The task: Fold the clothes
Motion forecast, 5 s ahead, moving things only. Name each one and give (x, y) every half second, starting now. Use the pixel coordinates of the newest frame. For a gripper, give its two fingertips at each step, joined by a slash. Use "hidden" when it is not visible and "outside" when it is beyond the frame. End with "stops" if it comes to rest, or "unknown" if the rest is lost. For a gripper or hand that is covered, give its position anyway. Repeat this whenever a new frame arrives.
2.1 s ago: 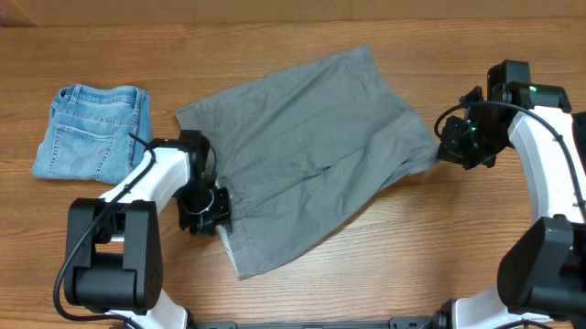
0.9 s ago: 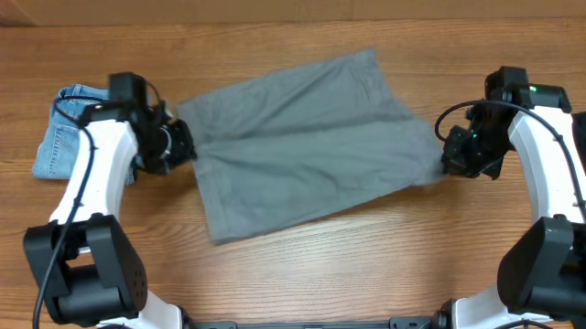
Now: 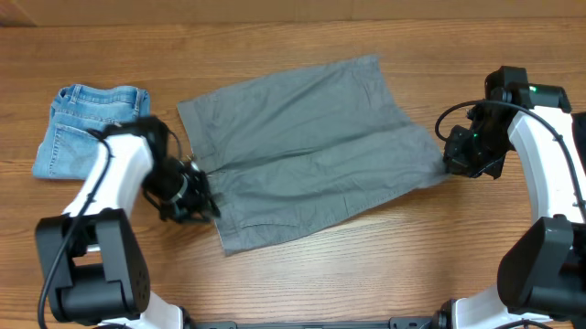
grey shorts: (304, 152) (304, 152) (304, 152) (304, 152) (305, 153) (306, 153) (305, 154) (303, 154) (302, 155) (312, 157) (322, 161)
robot's left gripper: (214, 224)/(222, 220) (224, 245)/(232, 241) (224, 233)/(225, 233) (226, 206)/(254, 210) (247, 226)/(268, 237) (248, 234)/(267, 247) (255, 239)/(261, 244) (251, 243)/(252, 243) (233, 240)/(234, 240) (235, 240)/(236, 240) (217, 233)/(232, 239)
robot's right gripper: (448, 171)/(449, 171) (448, 170)/(449, 170) (448, 168)/(450, 169) (448, 170)/(450, 170) (448, 169)/(450, 170) (448, 169)/(451, 170) (437, 167)/(454, 175) (419, 195)/(434, 204) (427, 207)/(427, 207) (445, 202)/(445, 202) (456, 221)/(456, 221)

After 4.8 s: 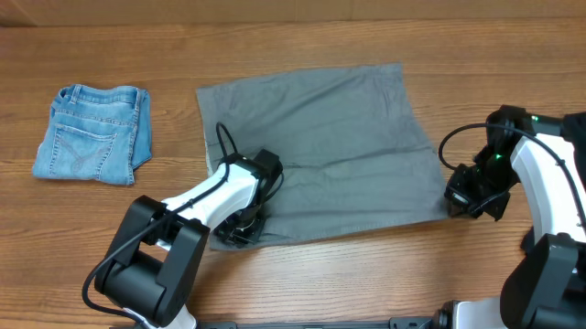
grey shorts: (318, 158) (322, 162) (321, 163) (319, 140) (319, 137) (319, 137) (319, 137) (318, 141) (313, 151) (307, 157) (307, 157)
robot's left gripper: (224, 239)/(234, 243) (221, 177)/(248, 184) (258, 149)/(258, 149) (239, 101)/(239, 101) (192, 82)/(214, 80) (204, 143)/(219, 140) (231, 169)/(238, 169) (226, 200)/(228, 199) (193, 210)/(197, 209) (192, 147)/(196, 146) (244, 124)/(244, 124)
robot's right gripper: (452, 216)/(452, 216) (453, 224)/(453, 224) (440, 232)/(440, 232) (433, 226)/(433, 226) (430, 214)/(443, 222) (427, 123)/(432, 126) (392, 125)/(394, 126) (399, 122)/(400, 122) (432, 116)/(435, 117) (426, 97)/(428, 99) (402, 141)/(402, 141)

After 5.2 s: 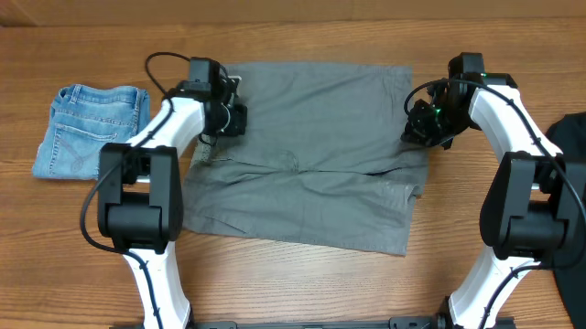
grey shorts: (307, 157) (306, 156) (304, 154) (304, 154) (304, 154) (304, 154) (304, 154) (304, 154) (304, 154) (309, 152) (319, 148)
robot's left gripper: (240, 125)/(240, 125) (222, 119)/(226, 119) (239, 112)/(245, 112) (244, 139)/(250, 139) (211, 137)/(222, 138) (252, 187)/(264, 189) (258, 199)/(273, 202) stops
robot's right gripper: (402, 137)/(403, 137) (378, 112)/(378, 112) (387, 99)/(391, 101) (427, 108)/(432, 111) (445, 127)/(459, 134) (421, 174)/(441, 189) (416, 176)/(431, 198) (419, 165)/(424, 173) (421, 170)/(428, 181) (415, 174)/(416, 174) (437, 144)/(437, 144)

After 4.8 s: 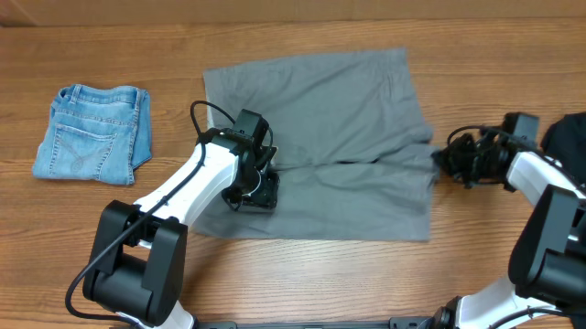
robot's left gripper: (256, 202)/(274, 204) (251, 208)/(270, 211) (253, 223)/(260, 223) (237, 223)/(241, 222) stops
robot's right gripper: (435, 152)/(435, 152) (447, 142)/(454, 155) (438, 165)/(444, 176) (439, 148)/(439, 149) (433, 153)/(438, 162) (422, 157)/(422, 157) (438, 131)/(438, 132) (442, 157)/(446, 168) (414, 176)/(422, 188) (418, 166)/(420, 169) (429, 144)/(429, 145)

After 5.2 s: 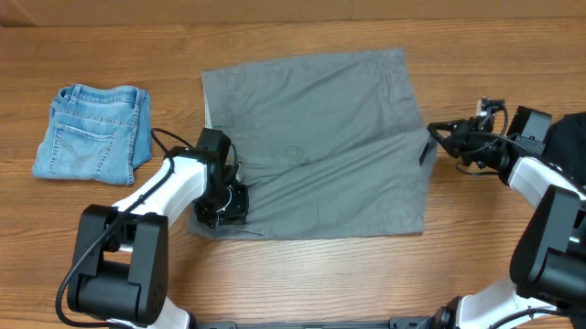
grey shorts: (314, 148) (314, 149) (314, 149) (314, 149) (314, 149) (314, 149) (320, 153) (324, 156) stops
robot's left gripper: (235, 222)/(242, 221) (235, 222)/(242, 221) (235, 222)/(242, 221) (235, 222)/(242, 221) (235, 222)/(242, 221) (235, 213)/(245, 212) (224, 163)/(238, 162) (234, 155)/(242, 156) (240, 142)/(243, 142) (237, 141)/(237, 141) (231, 142)/(240, 142)
robot's right gripper: (429, 127)/(429, 127) (445, 148)/(448, 158) (423, 138)/(432, 155) (429, 121)/(435, 134) (434, 167)/(436, 178) (419, 216)/(426, 226) (426, 239)/(426, 239) (438, 227)/(444, 234) (438, 229)/(448, 241) (430, 246)/(431, 247) (433, 256)/(433, 256)

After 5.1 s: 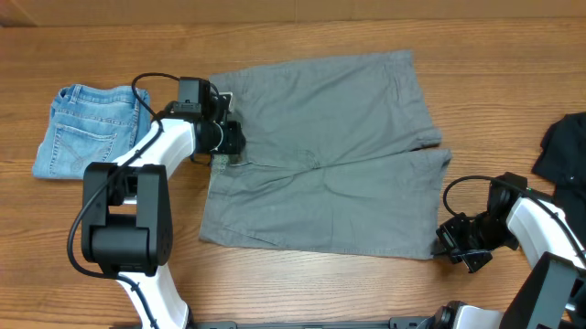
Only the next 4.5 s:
robot's left gripper: (231, 142)/(244, 141) (242, 146)/(242, 146) (218, 131)/(219, 131) (218, 139)/(227, 138) (224, 141)/(231, 140) (229, 142)/(230, 142) (216, 124)/(216, 124) (197, 129)/(197, 129) (170, 117)/(170, 117) (195, 133)/(201, 130)
robot's right gripper: (433, 255)/(433, 256) (434, 254)/(434, 254) (434, 253)/(434, 253) (434, 253)/(434, 253) (434, 253)/(434, 253) (434, 252)/(435, 252) (437, 252)/(437, 252) (440, 252)/(440, 252) (441, 258)/(441, 258) (443, 231)/(446, 237)

